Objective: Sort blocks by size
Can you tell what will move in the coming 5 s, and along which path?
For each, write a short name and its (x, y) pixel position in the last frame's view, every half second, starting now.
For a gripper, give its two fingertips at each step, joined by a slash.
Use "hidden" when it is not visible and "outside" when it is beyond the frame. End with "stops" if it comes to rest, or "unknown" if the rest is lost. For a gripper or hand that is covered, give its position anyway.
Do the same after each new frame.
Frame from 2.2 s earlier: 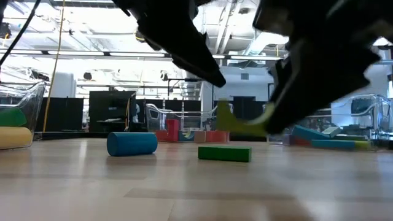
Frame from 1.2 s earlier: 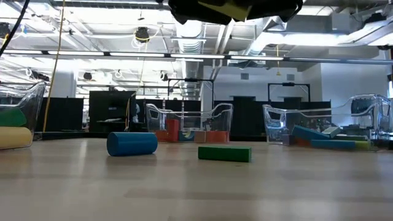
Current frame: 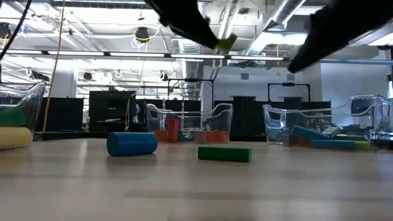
yellow arch block: (224, 44) (210, 79) (193, 114) hidden hidden hidden hidden hidden hidden hidden hidden
green rectangular block: (225, 153) (225, 153) (225, 153) (225, 153) (225, 153) (225, 153) (225, 153) (225, 153) (225, 153) (228, 116) (233, 69)
robot's left gripper: (214, 46)/(215, 45) (196, 79)/(200, 78) (188, 112)/(192, 111) (189, 117)/(195, 115) (200, 103)/(205, 100) (212, 73)/(209, 67) (218, 97)/(209, 95) (213, 148)/(203, 152) (218, 157)/(208, 161) (216, 159)/(209, 161) (225, 74)/(217, 65)
robot's right gripper: (298, 64)/(288, 71) (319, 100)/(304, 98) (309, 98)/(297, 98) (310, 97)/(299, 97) (310, 97)/(299, 97) (311, 98)/(299, 97) (310, 96)/(298, 96) (311, 93)/(299, 95) (309, 94)/(297, 96) (309, 94)/(298, 96) (295, 31)/(279, 38)

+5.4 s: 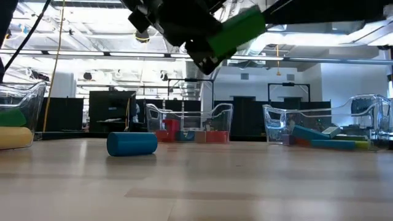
green rectangular block: (236, 31) (239, 25) (242, 19) (244, 14) (262, 29) (283, 54) (311, 66) (317, 93) (316, 113) (314, 131) (314, 131)
robot's left gripper: (228, 47)/(218, 32) (234, 33)/(224, 16) (237, 29)/(227, 12) (237, 32)/(226, 10) (194, 18)/outside (142, 28)/(130, 13) (121, 82)/(109, 74) (111, 90)/(97, 82) (99, 86)/(79, 77) (93, 82)/(70, 75) (96, 80)/(76, 74)
robot's right gripper: (269, 22)/(257, 20) (253, 16)/(244, 11) (249, 11)/(243, 9) (251, 9)/(247, 8) (261, 27)/(260, 24) (283, 43)/(285, 41) (307, 64)/(310, 62) (317, 91)/(320, 89) (319, 105)/(322, 103) (313, 105)/(320, 100) (257, 59)/(259, 63)

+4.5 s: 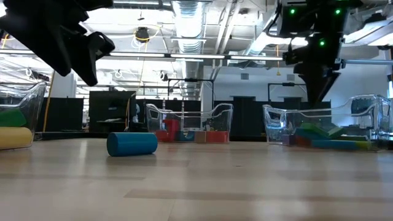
blue cylinder block: (132, 144) (132, 144) (132, 144) (132, 144) (132, 137) (131, 122) (131, 106) (140, 53) (148, 27) (150, 25) (147, 22)
robot's left gripper: (93, 82)/(70, 75) (96, 80)/(76, 74) (96, 52)/(77, 42) (88, 48)/(66, 37) (91, 47)/(70, 35) (89, 48)/(68, 37) (89, 51)/(70, 41) (132, 37)/(126, 27) (152, 19)/(148, 7) (153, 24)/(151, 13) (153, 22)/(151, 15)
robot's right gripper: (313, 105)/(320, 100) (257, 59)/(259, 63) (192, 99)/(190, 98) (147, 117)/(146, 115) (135, 138)/(133, 133) (139, 154)/(137, 150) (137, 126)/(137, 124) (148, 50)/(152, 47) (154, 40)/(160, 36) (152, 35)/(158, 32) (152, 33)/(158, 29)

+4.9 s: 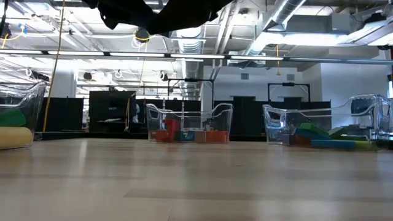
blue cylinder block: (147, 21) (147, 22) (127, 25) hidden hidden hidden hidden hidden hidden hidden hidden
robot's left gripper: (153, 22)/(151, 14) (153, 22)/(151, 14) (133, 23)/(128, 16) (47, 13)/(34, 2) outside outside outside outside outside outside outside
robot's right gripper: (152, 33)/(158, 29) (152, 34)/(159, 30) (161, 49)/(170, 43) (187, 75)/(194, 66) (199, 81)/(204, 70) (199, 80)/(204, 69) (203, 53)/(207, 46) outside outside outside (322, 2)/(311, 14)

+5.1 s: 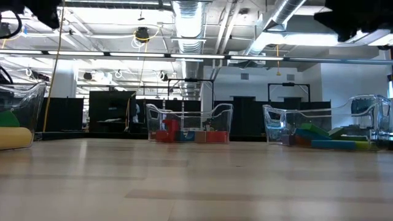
robot's left gripper: outside (76, 21)/(61, 7) (76, 40)/(61, 27) (76, 48)/(61, 39) stops
robot's right gripper: (324, 5)/(313, 17) (327, 26)/(317, 35) (325, 36)/(318, 42) (326, 39)/(317, 46) stops

